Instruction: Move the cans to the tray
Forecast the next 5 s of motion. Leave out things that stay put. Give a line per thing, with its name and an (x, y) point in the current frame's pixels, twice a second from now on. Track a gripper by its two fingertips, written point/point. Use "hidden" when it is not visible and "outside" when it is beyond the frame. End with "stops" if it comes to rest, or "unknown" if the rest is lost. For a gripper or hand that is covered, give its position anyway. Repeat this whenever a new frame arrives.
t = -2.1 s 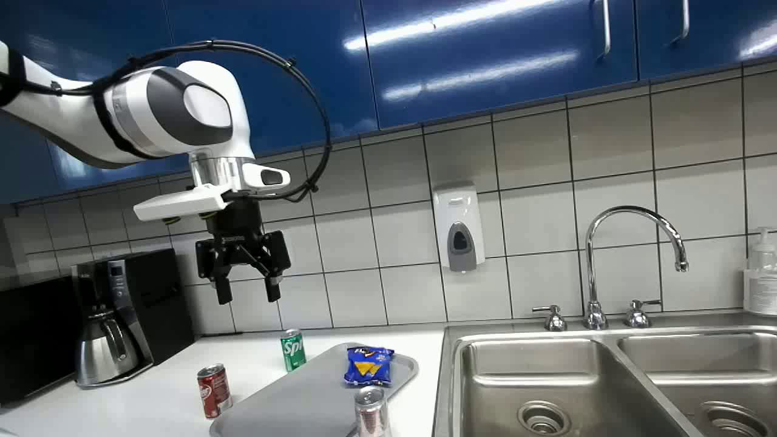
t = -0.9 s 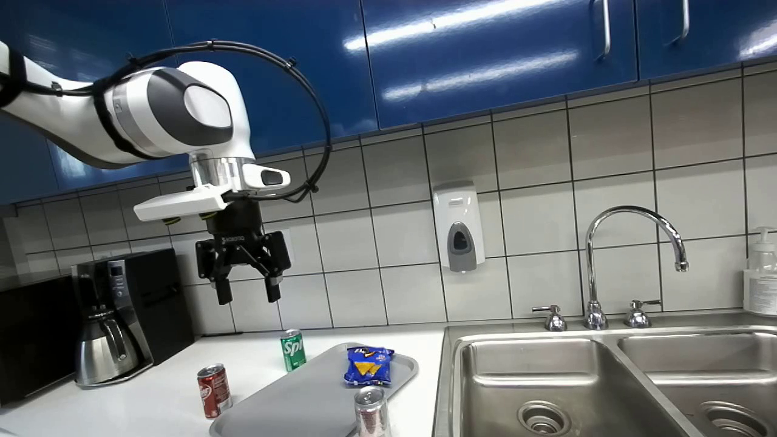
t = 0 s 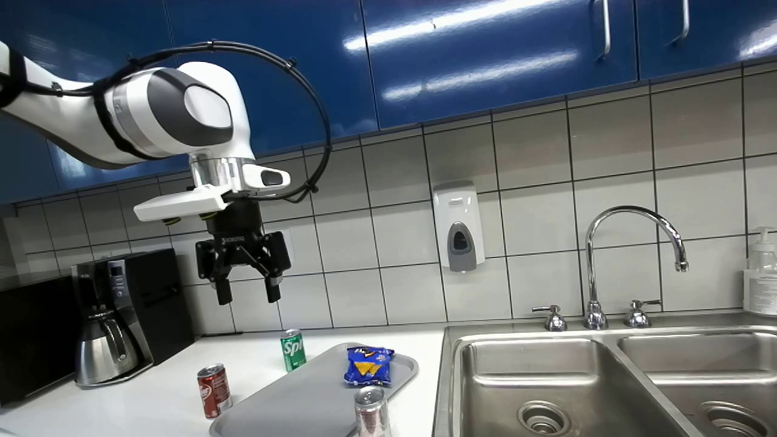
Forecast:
gripper: (276, 300)/(229, 304) (271, 313)/(223, 317) (281, 330)/(234, 333) (316, 345)/(270, 350) (355, 355)/(311, 359) (377, 368)/(333, 370) (390, 381)/(346, 382) (393, 394)/(350, 393) (394, 408)/(351, 407) (394, 419)/(350, 417) (387, 423)/(357, 422)

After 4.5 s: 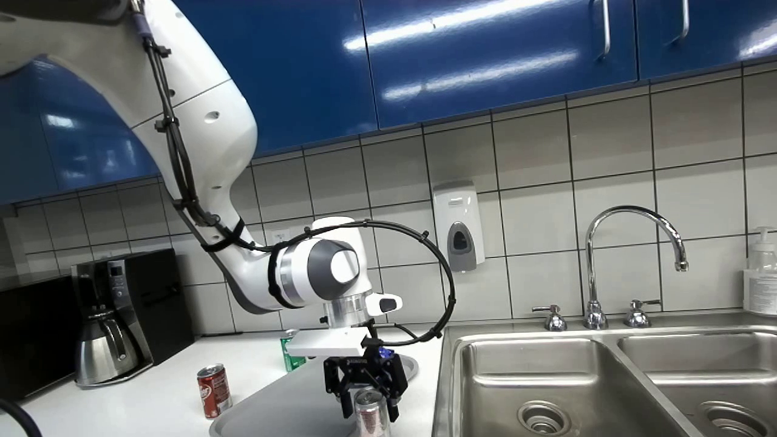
silver soda can: (373, 415) (369, 414) (358, 401) (343, 382) (340, 383) stops
gripper: (394, 419)/(351, 417) (387, 423)/(357, 422) (374, 407)/(346, 406) (354, 379)/(327, 380) (354, 382)/(327, 383) (356, 393)/(330, 394) (354, 387)/(329, 389) (360, 382)/(323, 385) (358, 359)/(321, 363) (340, 343)/(302, 348) (300, 340)/(263, 345)

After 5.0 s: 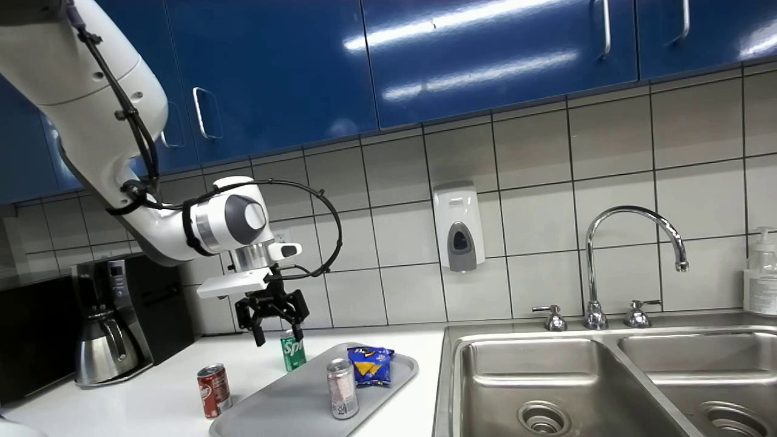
gripper: (300, 340)/(263, 345) (259, 349)/(224, 351) (240, 354)/(205, 355) (234, 354)/(200, 354) (221, 357)/(188, 357) (218, 362)/(186, 362) (218, 362)/(186, 362) (218, 362)/(186, 362) (219, 365)/(186, 364) (222, 372)/(190, 372) (226, 382)/(193, 382)

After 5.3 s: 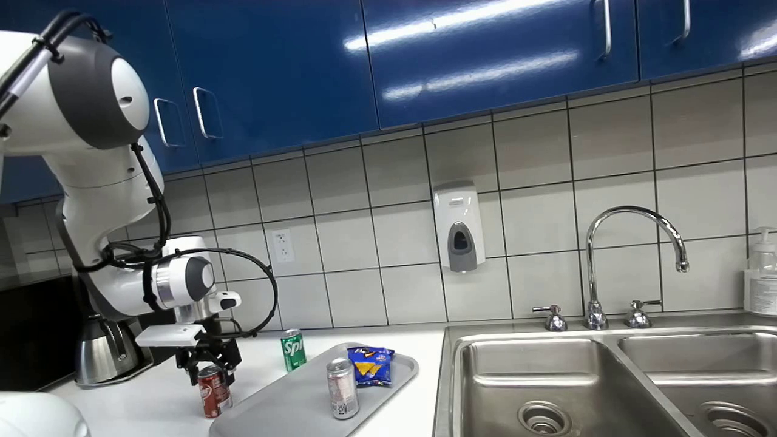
red Dr Pepper can: (215, 391) (212, 391) (211, 391) (224, 370) (238, 364) (252, 362) (263, 364) (268, 377) (270, 385) (268, 388) (267, 392)
gripper: (231, 382)/(198, 384) (226, 386)/(199, 387) (224, 387)/(202, 388) (234, 367)/(213, 368) (265, 352)/(245, 354) (268, 351)/(247, 354) (275, 359)/(254, 362) (281, 372)/(260, 375) (281, 378)/(260, 381) (279, 383)/(259, 384) (279, 385)/(259, 386)

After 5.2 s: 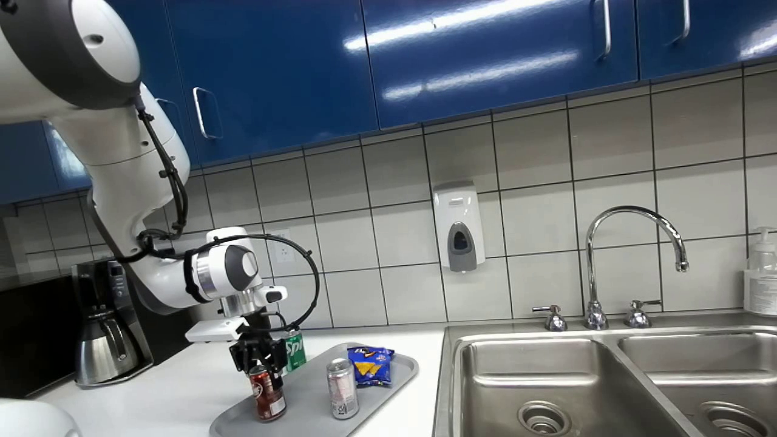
gripper: (279, 387)/(258, 388) (283, 383)/(252, 384) (283, 363)/(253, 364) (292, 336)/(263, 337) (297, 332)/(268, 333) (300, 333)/(271, 333) (313, 326)/(285, 327) (309, 326)/(282, 325) (307, 331)/(281, 330) (307, 339)/(280, 338) (307, 344)/(281, 344)

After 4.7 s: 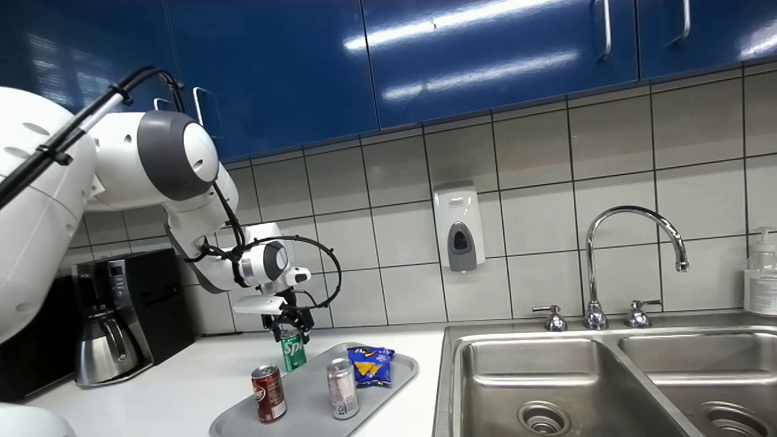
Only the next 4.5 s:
green Sprite can: (294, 351) (294, 351) (294, 351) (293, 351) (292, 346) (292, 335) (292, 324) (301, 317) (306, 330) (308, 348)
gripper: (307, 342)/(280, 341) (308, 347)/(282, 346) (308, 348)/(282, 348) (305, 349)/(286, 349) (303, 349)/(286, 349) (301, 334)/(283, 334) (303, 323)/(285, 323) (311, 315)/(293, 315) (317, 327)/(298, 328) (319, 346)/(300, 347)

